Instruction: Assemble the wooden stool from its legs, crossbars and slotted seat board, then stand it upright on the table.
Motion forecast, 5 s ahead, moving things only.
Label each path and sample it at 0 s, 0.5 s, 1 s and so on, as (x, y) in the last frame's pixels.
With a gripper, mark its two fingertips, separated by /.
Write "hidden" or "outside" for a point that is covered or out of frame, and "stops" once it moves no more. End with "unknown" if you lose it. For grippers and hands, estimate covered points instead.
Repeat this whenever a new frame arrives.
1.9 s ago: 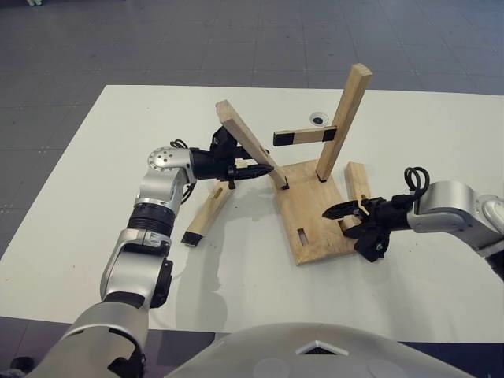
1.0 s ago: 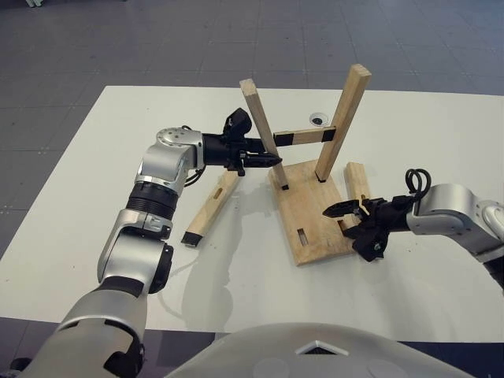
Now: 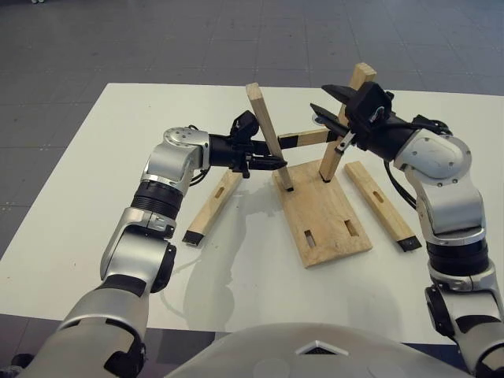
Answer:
wooden stool leg: (270, 136) (271, 136) (274, 136) (279, 138) (282, 137) (281, 137) (275, 132) (275, 135) (275, 133) (269, 133) (274, 134)
wooden stool leg: (346, 121) (348, 121) (349, 121) (357, 123) (361, 123) (361, 121) (358, 116) (355, 122) (353, 120) stops
short wooden crossbar: (308, 138) (309, 138) (312, 137) (316, 141) (321, 141) (321, 140) (317, 136) (315, 140) (314, 139) (309, 139) (313, 139)
left gripper: (287, 164)/(280, 148) (289, 163)/(282, 148) (291, 164)/(284, 149) (295, 165)/(288, 150) (298, 165)/(291, 149) (297, 164)/(289, 149) (292, 161)/(284, 145) (291, 163)/(283, 146) (291, 161)/(283, 145) (285, 161)/(278, 145) (289, 162)/(282, 145)
right gripper: (310, 103)/(321, 87) (296, 107)/(308, 96) (298, 22)/(317, 20) (299, 87)/(312, 83) (360, 16)/(375, 15) (428, 88)/(441, 80) (358, 118)/(363, 109) (358, 127)/(365, 119) (359, 123)/(365, 118) (350, 135)/(356, 127) (353, 170)/(358, 165)

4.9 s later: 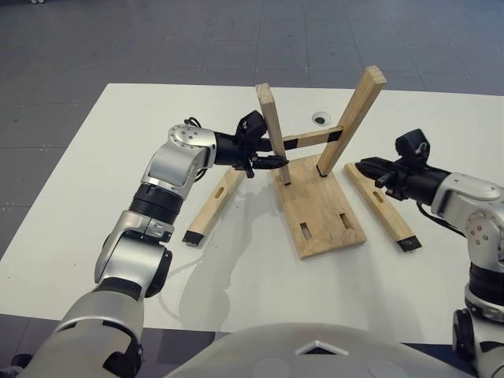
slotted wooden seat board: (317, 205) (320, 207) (320, 207) (313, 204) (306, 201) (301, 198) (300, 197) (300, 197) (300, 197) (303, 201) (302, 205)
wooden stool leg: (273, 134) (275, 134) (276, 134) (270, 129) (264, 124) (258, 119) (257, 117) (257, 117) (257, 117) (263, 121) (263, 124)
wooden stool leg: (350, 120) (352, 120) (352, 120) (346, 117) (340, 115) (336, 112) (337, 110) (337, 110) (337, 110) (345, 115) (347, 121)
short wooden crossbar: (313, 139) (314, 139) (315, 138) (308, 134) (302, 130) (297, 126) (297, 125) (297, 124) (297, 124) (302, 131) (303, 135)
left gripper: (289, 161)/(282, 145) (291, 162)/(284, 146) (289, 161)/(281, 145) (271, 153)/(256, 137) (253, 145)/(231, 129) (239, 136)/(211, 121) (268, 27)/(240, 24) (279, 0)/(253, 0) outside (267, 24)/(243, 28) (225, 6)/(198, 7)
right gripper: (355, 165)/(361, 160) (343, 192)/(348, 188) (330, 213)/(334, 209) (313, 208)/(317, 206) (296, 204)/(299, 202) (307, 160)/(312, 156) (347, 28)/(359, 27) (340, 0)/(354, 0) outside (339, 10)/(351, 10) (354, 11)/(367, 12)

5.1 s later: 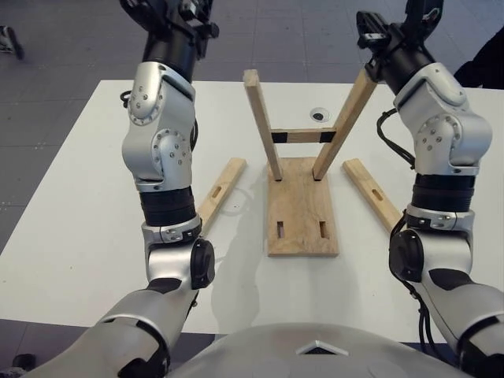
slotted wooden seat board: (301, 206) (300, 206) (297, 205) (293, 192) stops
wooden stool leg: (263, 125) (262, 125) (261, 124) (266, 109) stops
short wooden crossbar: (303, 135) (301, 136) (300, 136) (303, 122) stops
short wooden crossbar: hidden (158, 198) (158, 198) (158, 198) (158, 198) (159, 199) (159, 197) (160, 195) (161, 163) (218, 126) (291, 131)
left gripper: (211, 0)/(184, 0) (218, 81)/(199, 74) (273, 213)/(262, 200) (271, 185)/(259, 173) (200, 122)/(169, 115) (170, 180)/(144, 180) (164, 201)/(143, 204) (166, 203)/(151, 206) (166, 173)/(152, 177) (216, 146)/(201, 147) (277, 159)/(260, 152)
right gripper: (359, 12)/(372, 13) (427, 47)/(441, 46) (330, 209)/(333, 206) (339, 176)/(342, 173) (394, 142)/(407, 141) (380, 151)/(403, 146) (371, 154)/(397, 147) (366, 154)/(391, 146) (365, 154)/(388, 148) (346, 143)/(364, 142) (316, 126)/(332, 127)

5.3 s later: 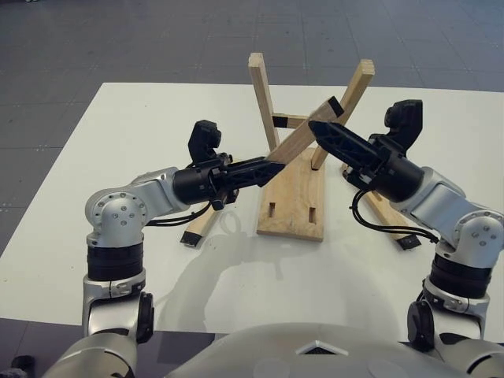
short wooden crossbar: (302, 138) (302, 146) (304, 146) (319, 153) (376, 172) (397, 175) (391, 178) (390, 177) stops
left gripper: (286, 165)/(267, 158) (286, 172)/(269, 162) (283, 168)/(274, 157) (280, 159)/(277, 150) (279, 147)/(275, 141) (282, 152)/(277, 147) (283, 155)/(278, 149) (284, 158)/(279, 151) (284, 161)/(279, 155) (284, 162)/(279, 156) (285, 167)/(279, 161)
right gripper: (309, 123)/(326, 122) (310, 127)/(327, 126) (313, 125)/(329, 125) (327, 133)/(343, 132) (379, 160)/(392, 158) (397, 164)/(410, 161) (389, 168)/(403, 163) (390, 155)/(406, 149) (408, 91)/(431, 81) (402, 94)/(416, 96) (393, 116)/(405, 118)

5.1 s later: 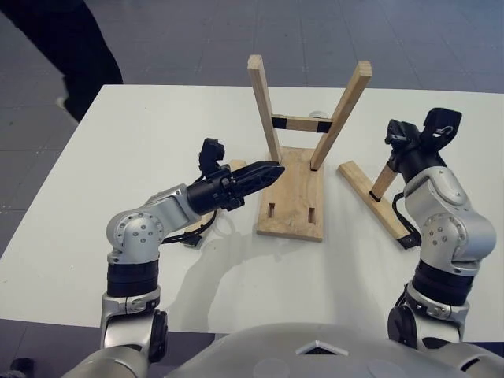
wooden stool leg: (379, 204) (372, 209) (372, 209) (372, 209) (377, 201) (376, 200) (382, 202) (389, 206) (371, 105) (352, 4) (295, 28)
short wooden crossbar: (387, 178) (342, 219) (342, 219) (342, 219) (353, 220) (351, 217) (352, 220) (355, 224) hidden hidden (293, 2)
left gripper: (285, 169)/(280, 162) (287, 172)/(280, 166) (286, 174)/(280, 168) (286, 175)/(280, 169) (287, 175)/(280, 169) (287, 176)/(280, 169) (285, 172)/(278, 166) (283, 167)/(276, 162) (278, 143)/(277, 135) (273, 119)/(277, 109) (294, 70)/(288, 60)
right gripper: (391, 120)/(403, 122) (398, 106)/(409, 108) (399, 199)/(413, 188) (385, 222)/(400, 210) (391, 215)/(409, 206) (393, 216)/(406, 208) (402, 219)/(415, 209) (414, 221)/(427, 210) (402, 136)/(398, 135) (390, 50)/(369, 61) (344, 80)/(330, 92)

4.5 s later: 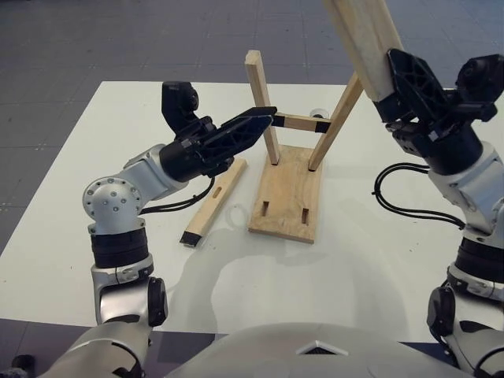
slotted wooden seat board: (287, 193) (287, 193) (287, 193) (287, 193) (287, 193) (287, 193) (287, 193) (287, 193) (287, 193) (292, 194) (301, 192)
wooden stool leg: (352, 4) (295, 28) (317, 24) (297, 43) (296, 43) (295, 43) (294, 39) (276, 39) (248, 45) (233, 60) (254, 103)
short wooden crossbar: hidden (293, 2) hidden (299, 2) (297, 2) (296, 1) hidden hidden hidden (293, 37) (320, 112)
left gripper: (273, 119)/(277, 109) (294, 70)/(288, 60) (277, 50)/(303, 35) (307, 34)/(342, 17) (304, 41)/(336, 26) (303, 41)/(333, 29) (300, 33)/(330, 23) (285, 37)/(299, 28) (263, 51)/(253, 43) (256, 88)/(232, 76) (278, 151)/(259, 132)
right gripper: (390, 50)/(369, 61) (344, 80)/(330, 92) (356, 83)/(335, 96) (339, 99)/(320, 113) (336, 99)/(318, 113) (353, 91)/(320, 111) (375, 91)/(325, 110) (362, 128)/(326, 132) (329, 183)/(323, 168) (309, 208)/(320, 200) (312, 190)/(321, 209)

